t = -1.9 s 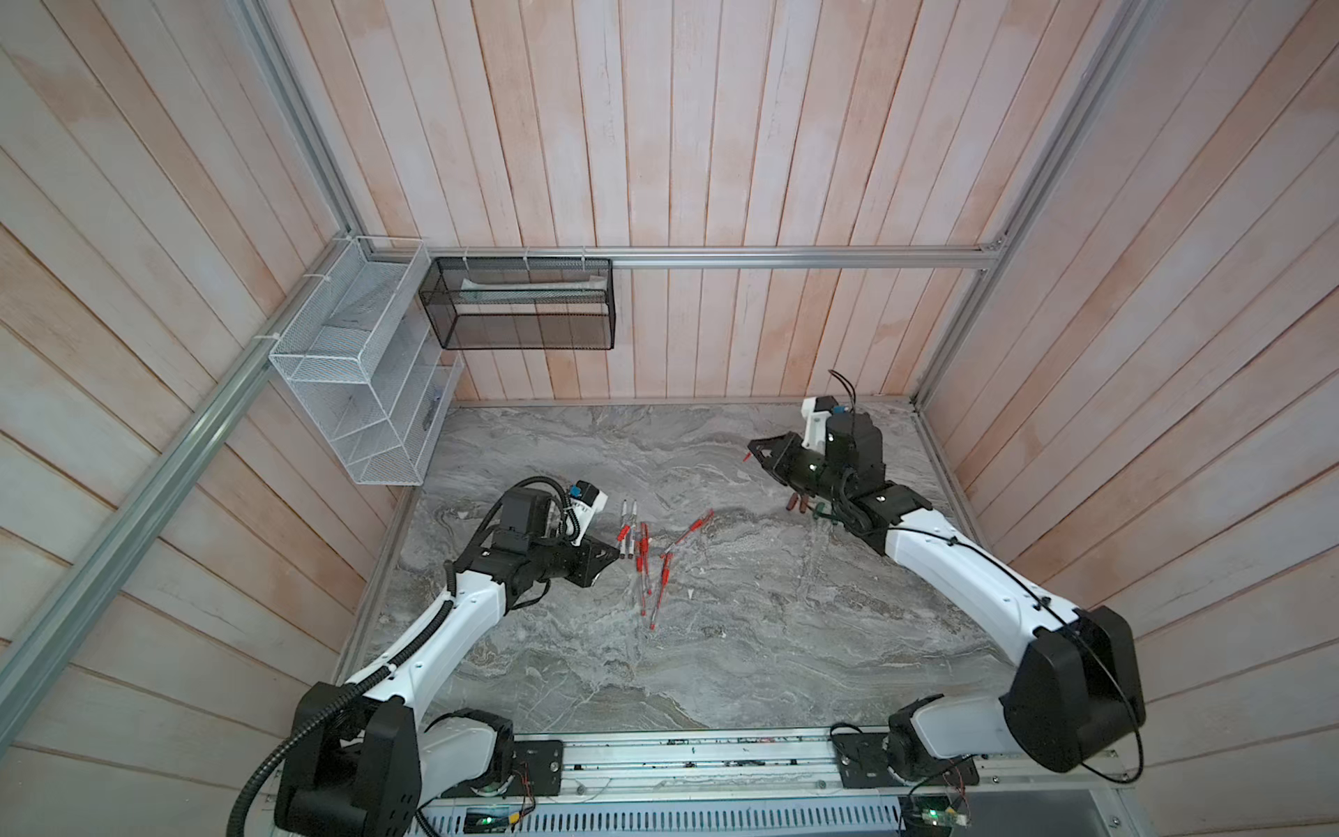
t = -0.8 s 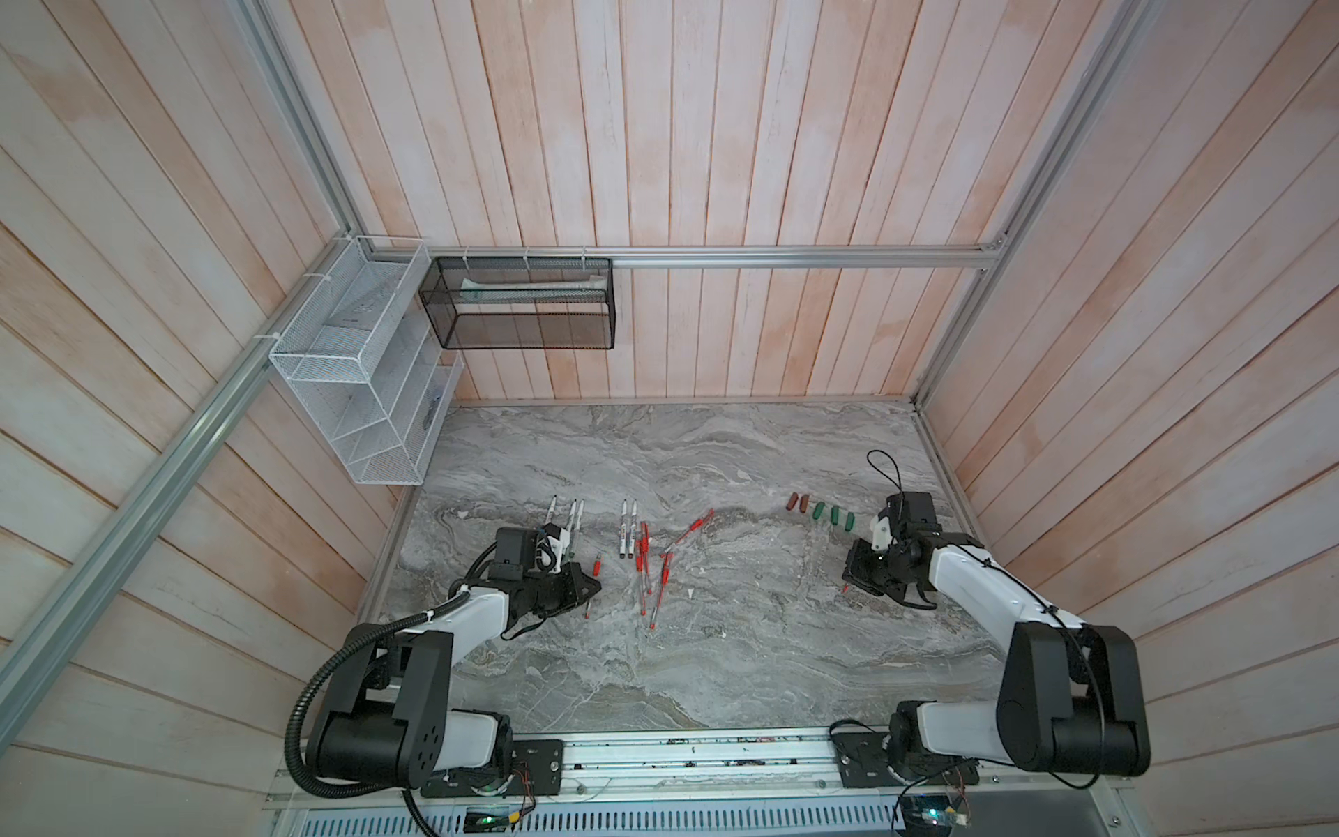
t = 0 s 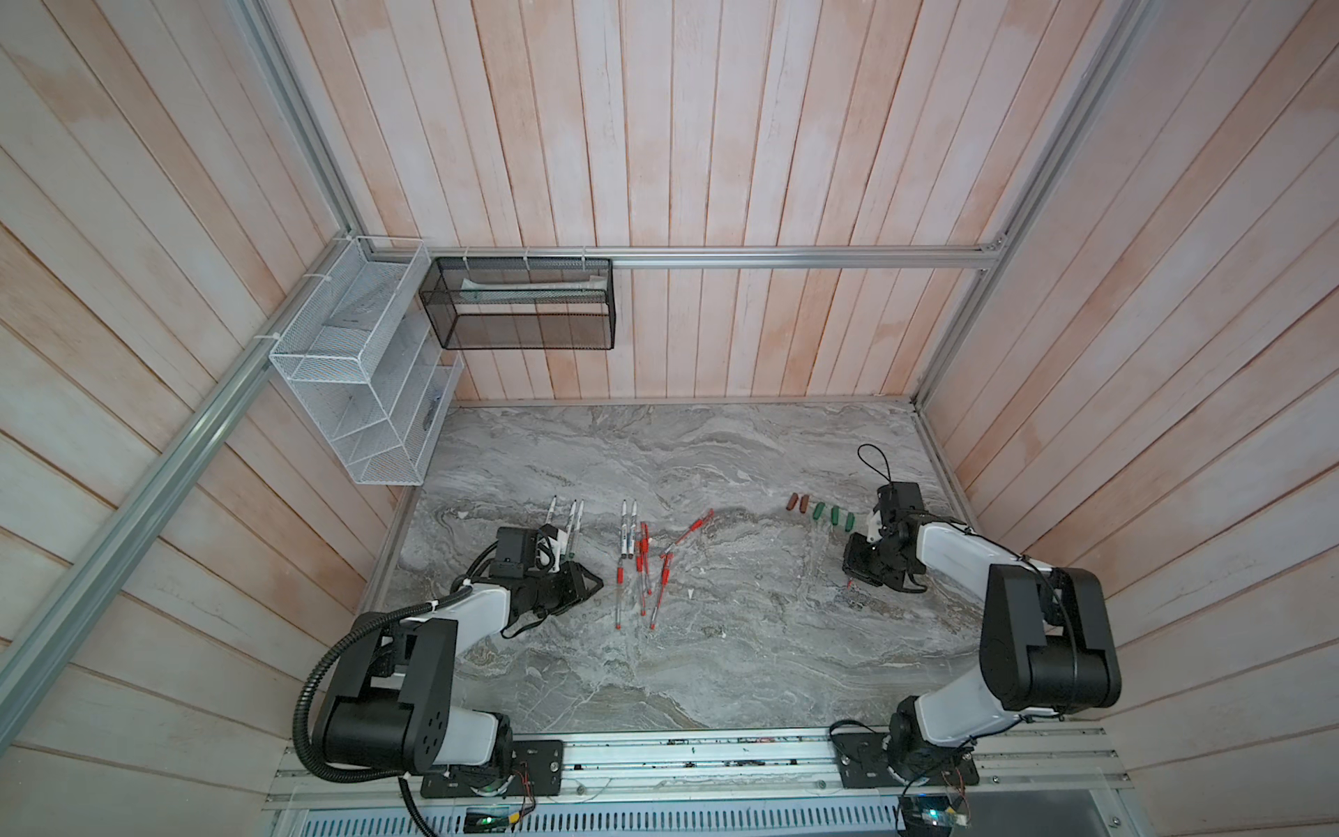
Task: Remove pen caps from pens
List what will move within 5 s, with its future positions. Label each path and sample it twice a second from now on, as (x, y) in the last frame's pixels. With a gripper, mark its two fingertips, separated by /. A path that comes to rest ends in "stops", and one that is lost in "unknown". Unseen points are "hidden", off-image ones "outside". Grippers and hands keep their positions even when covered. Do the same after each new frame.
red pen: (684, 534) (684, 534) (684, 534) (684, 534) (684, 535) (685, 537) (693, 534) (709, 525) (708, 527) (708, 511) (689, 483)
red pen cap: (709, 515) (709, 515) (709, 515) (709, 515) hidden hidden hidden hidden hidden hidden (690, 446)
red pen cap: (667, 555) (667, 555) (667, 555) (667, 555) (667, 555) (676, 560) (687, 567) (701, 573) stops
robot's left gripper: (589, 591)/(602, 584) (581, 577)/(600, 568) (555, 552)/(584, 544) (527, 527)/(569, 524) (520, 529)/(565, 529) (518, 526)/(564, 526) (519, 525)/(565, 527) (519, 525)/(565, 526) (521, 525)/(567, 527) (523, 521)/(570, 523) (555, 484)/(591, 488)
robot's right gripper: (848, 572)/(852, 573) (845, 565)/(856, 570) (838, 520)/(853, 527) (733, 506)/(747, 511) (686, 508)/(700, 512) (688, 517)/(701, 520) (692, 500)/(700, 501) (706, 502)/(722, 503) (707, 515)/(713, 515) (709, 509)/(713, 509) (691, 461)/(694, 462)

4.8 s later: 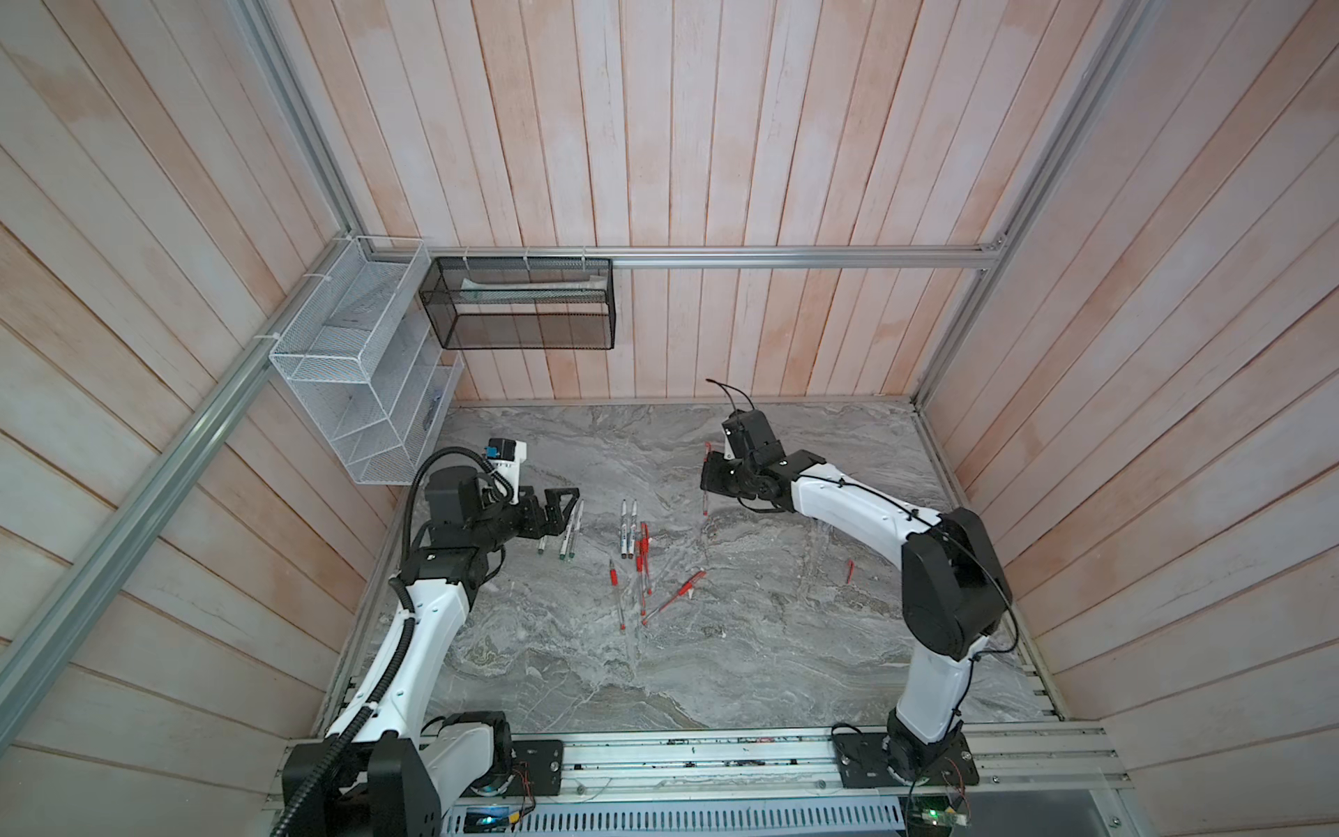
red pen: (707, 485) (662, 478) (618, 479) (608, 479) (613, 481) (613, 490) (616, 493) (624, 527) (616, 550) (605, 568) (600, 578)
red pen cap: (707, 450) (664, 441) (617, 439) (608, 440) (616, 444) (622, 454) (628, 460) (677, 415) (723, 456) (766, 521) (805, 553)
robot's left gripper: (534, 490)/(577, 493) (583, 495)/(604, 501) (604, 502)/(614, 507) (609, 498)/(611, 499) (611, 500)/(613, 501) (607, 507)/(610, 509) (609, 510)/(612, 512) (616, 548)/(619, 550) (588, 549)/(591, 549) (604, 583)/(607, 581) (603, 596)/(606, 594)
robot's right gripper: (703, 476)/(706, 477) (663, 475)/(665, 476) (613, 477)/(614, 478) (605, 476)/(606, 476) (621, 465)/(627, 467) (621, 447)/(631, 451) (620, 452)/(622, 453) (685, 389)/(687, 391) (734, 438)/(737, 439) (763, 504)/(766, 506) (811, 542)/(814, 544)

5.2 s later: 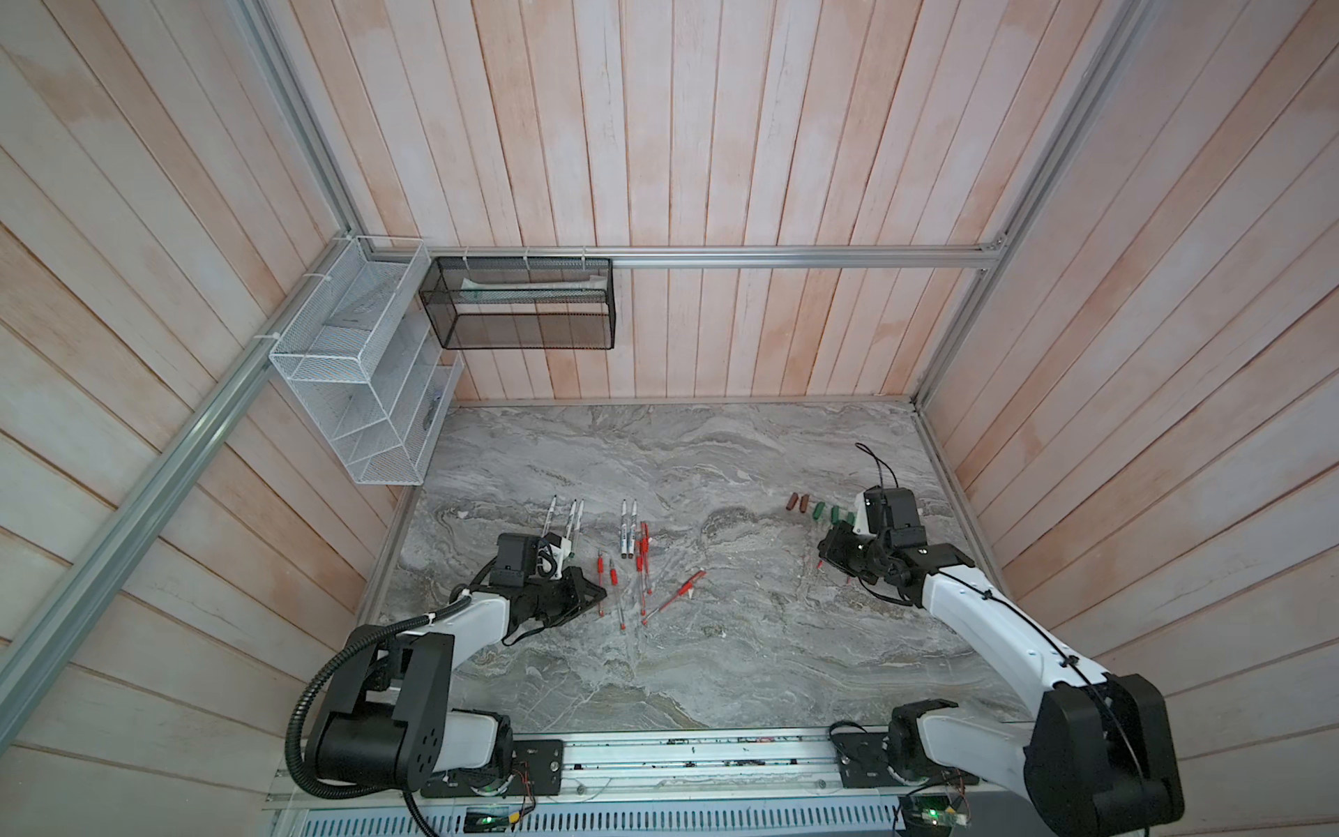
red pen cap: (820, 563) (841, 580) (841, 584) (841, 579) (837, 573) (833, 567) hidden hidden hidden hidden hidden
robot's left gripper: (602, 597)/(605, 595) (601, 603)/(607, 599) (597, 596)/(609, 588) (567, 554)/(594, 545) (544, 528)/(580, 525) (537, 528)/(576, 525) stops
robot's right gripper: (821, 546)/(825, 548) (840, 564)/(844, 566) (840, 574)/(844, 577) (838, 564)/(841, 566) (836, 562)/(842, 566) (830, 547)/(844, 555) (744, 560)/(771, 569) (692, 559)/(721, 562) (663, 571)/(694, 564) (660, 592)/(688, 576) (686, 602)/(714, 587)

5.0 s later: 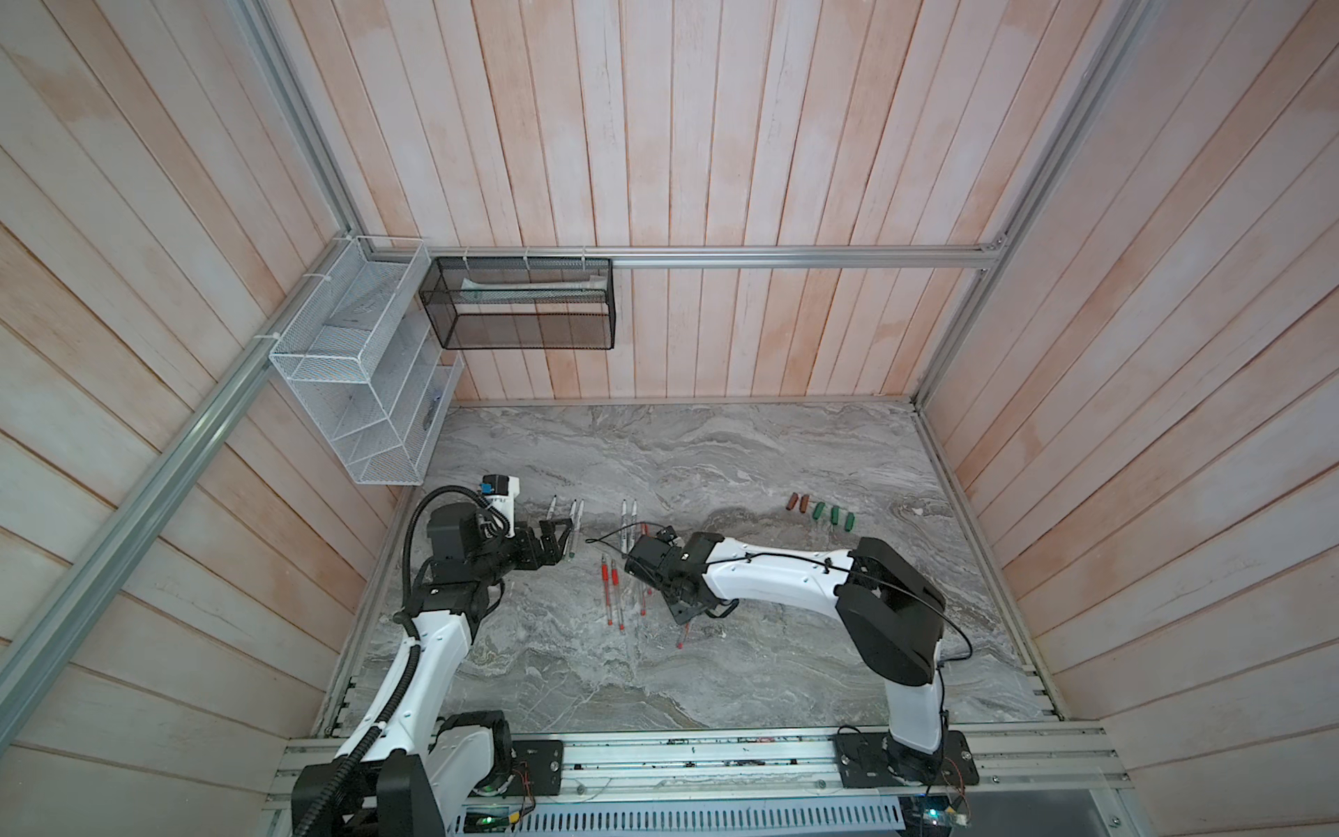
red pen: (684, 609) (693, 611) (693, 611) (707, 605) (713, 600) (706, 560) (680, 496) (653, 492) (633, 497) (638, 511) (641, 519)
red pen cap: hidden hidden hidden hidden hidden hidden (688, 458) (661, 455) (640, 460) (649, 471) (653, 481)
robot's left gripper: (528, 525)/(570, 523) (528, 525)/(571, 523) (529, 525)/(571, 524) (529, 525)/(571, 524) (528, 525)/(571, 523) (547, 490)/(582, 490) (592, 511)/(608, 518) (623, 519)/(632, 525) (635, 516)/(636, 516) (640, 530)/(641, 531) (645, 536)/(645, 537)
robot's right gripper: (686, 602)/(714, 587) (684, 592)/(704, 589) (689, 599)/(703, 597) (699, 596)/(711, 593) (702, 598)/(707, 597) (708, 540)/(712, 540) (680, 489)/(683, 489) (636, 494)/(638, 494) (629, 488)/(631, 488) (649, 467)/(656, 469) (646, 468)/(651, 469)

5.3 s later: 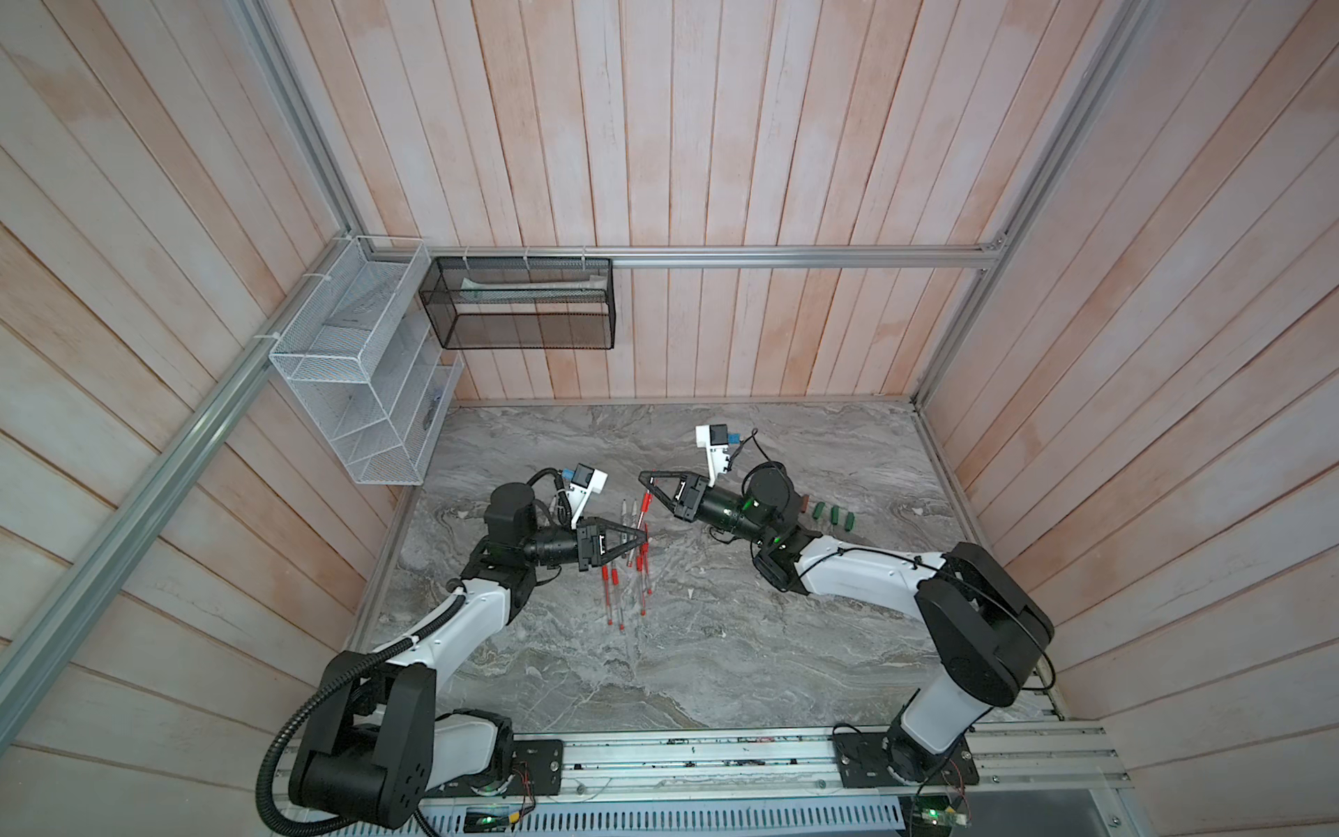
red pen: (640, 521) (644, 525) (646, 542) (628, 549) (578, 568) (584, 580) (594, 588) stops
red pen cap: (651, 483) (659, 490) (693, 456) (755, 429) (782, 489) (813, 528) (826, 552) stops
robot's left gripper: (644, 536)/(645, 537) (644, 541)/(645, 542) (645, 562)/(646, 563) (623, 553)/(624, 553) (578, 576)/(580, 574) (588, 591)/(590, 589) (588, 596)/(594, 590) (587, 597)/(594, 590) (556, 566)/(577, 548) (536, 531)/(571, 521) (512, 523)/(554, 515)
robot's right gripper: (641, 476)/(642, 476) (650, 479)/(651, 479) (702, 441)/(702, 442) (752, 424)/(752, 426) (782, 486)/(785, 488) (825, 528)/(829, 530) (828, 546)/(832, 548) (825, 556)/(829, 558) (820, 548)/(824, 550) (816, 553)/(826, 557) (787, 525)/(801, 529)

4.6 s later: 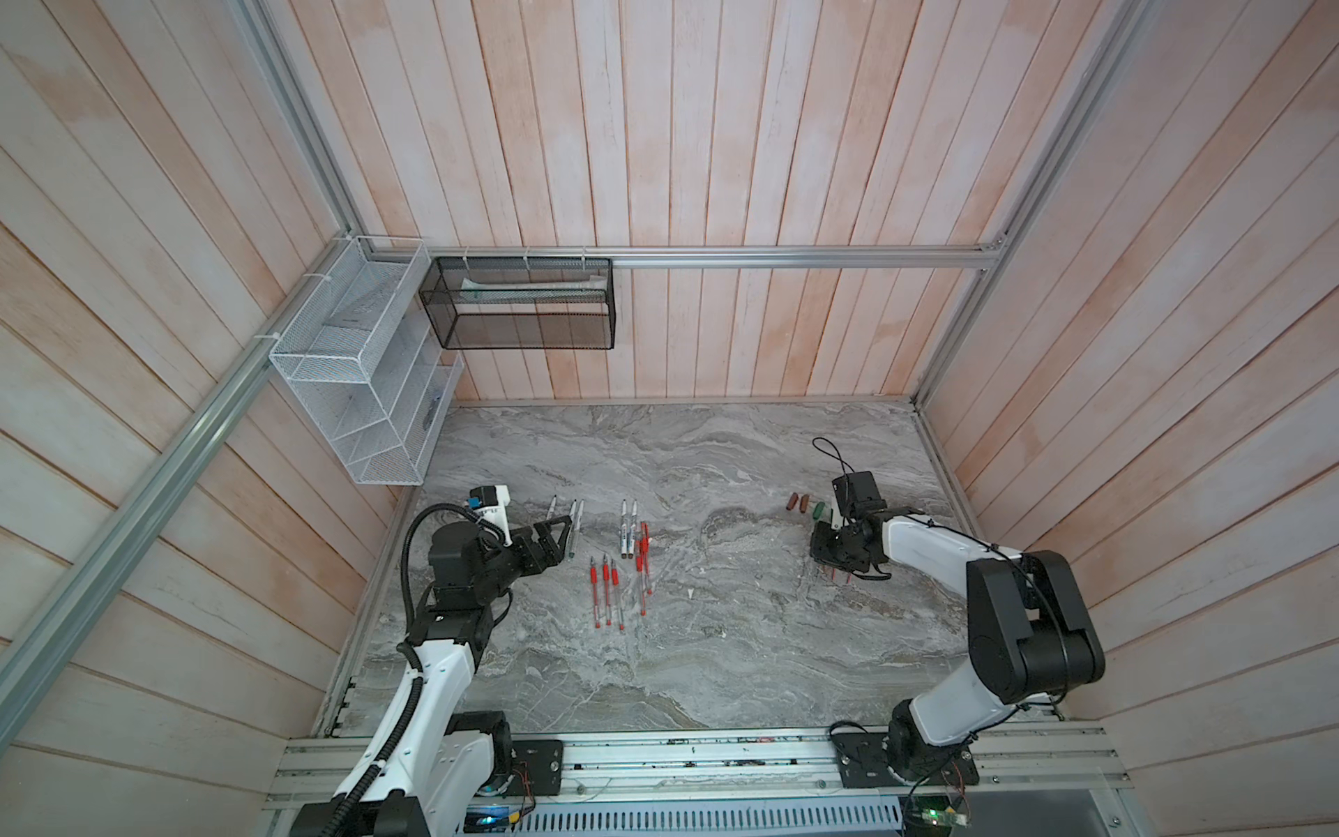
red pen: (646, 559) (646, 559) (646, 559) (646, 559) (649, 558) (661, 555) (693, 529) (685, 492) (665, 481) (644, 488) (649, 490)
red pen cap: (644, 529) (644, 529) (644, 529) hidden hidden hidden hidden (690, 448) (673, 441) (651, 448) (657, 452)
robot's left gripper: (531, 529)/(568, 520) (509, 522)/(552, 514) (504, 521)/(548, 513) (503, 521)/(548, 513) (504, 520)/(549, 513) (505, 520)/(550, 514) (534, 506)/(571, 502) (593, 482)/(617, 482) (632, 491)/(648, 495) (648, 493)/(653, 494) (656, 504)/(657, 504)
robot's right gripper: (815, 554)/(827, 558) (769, 515)/(784, 518) (669, 528)/(683, 527) (641, 539)/(653, 538) (642, 543)/(653, 542) (654, 547)/(660, 546) (683, 510)/(688, 511) (684, 471)/(687, 472) (666, 458)/(668, 459) (645, 459)/(647, 460) (668, 453)/(672, 455)

